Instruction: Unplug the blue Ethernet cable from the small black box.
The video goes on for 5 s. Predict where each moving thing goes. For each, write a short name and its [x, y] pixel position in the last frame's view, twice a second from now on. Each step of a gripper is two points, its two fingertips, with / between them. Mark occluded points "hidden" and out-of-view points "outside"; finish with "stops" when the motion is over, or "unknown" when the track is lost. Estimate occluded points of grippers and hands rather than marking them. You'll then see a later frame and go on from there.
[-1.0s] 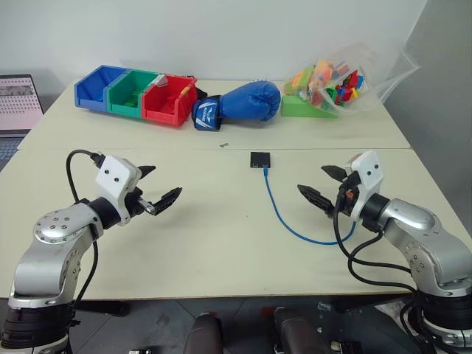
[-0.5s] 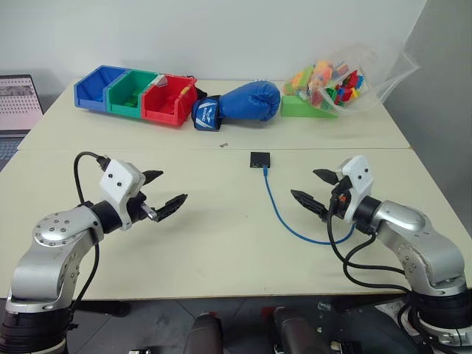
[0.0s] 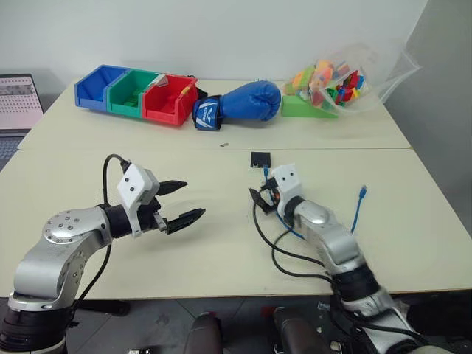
small black box: [260, 160] [260, 160] [257, 160] [235, 194] [219, 215] [213, 216] [212, 218] [213, 226] [216, 227] stops
blue Ethernet cable: [316, 215] [316, 215] [317, 215] [326, 218] [320, 216] [317, 213] [316, 215] [316, 221] stops
left gripper: [187, 183]/[206, 209] [190, 188]/[207, 215] [190, 185]/[207, 211] [195, 192]/[209, 209] [211, 201]/[218, 216] [216, 207]/[220, 218] [215, 214]/[218, 222] [215, 225]/[217, 232] [218, 227]/[219, 234] stops
right gripper: [271, 179]/[249, 189] [274, 173]/[254, 177] [268, 170]/[263, 172] [257, 187]/[257, 192] [242, 199]/[243, 206] [237, 199]/[238, 207] [238, 199]/[238, 213] [238, 200]/[236, 231] [234, 206]/[231, 230] [235, 211]/[232, 231] [236, 216]/[233, 231]

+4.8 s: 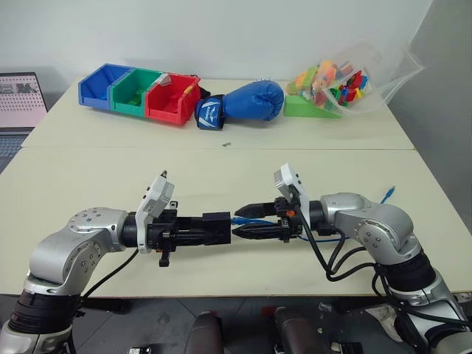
small black box: [217, 229] [217, 232] [218, 235] [218, 236] [219, 235] [219, 235] [215, 232] [208, 218] [194, 185] [170, 152] [166, 159]
blue Ethernet cable: [317, 223] [317, 224] [317, 226] [317, 227] [317, 226] [318, 227] [325, 226] [341, 215] [352, 205] stops
left gripper: [218, 229]/[219, 236] [218, 232]/[220, 240] [219, 235]/[221, 243] [220, 236]/[221, 244] [220, 235]/[222, 242] [221, 235]/[222, 243] [218, 232]/[221, 240] [212, 217]/[215, 224] [196, 184]/[201, 190] [168, 154]/[176, 158] [155, 171]/[170, 177]
right gripper: [235, 213]/[232, 232] [238, 221]/[235, 230] [242, 224]/[238, 237] [239, 223]/[236, 236] [236, 222]/[234, 233] [236, 224]/[234, 233] [251, 222]/[249, 227] [280, 193]/[277, 197] [294, 160]/[284, 171] [271, 156]/[257, 181] [266, 167]/[253, 193]

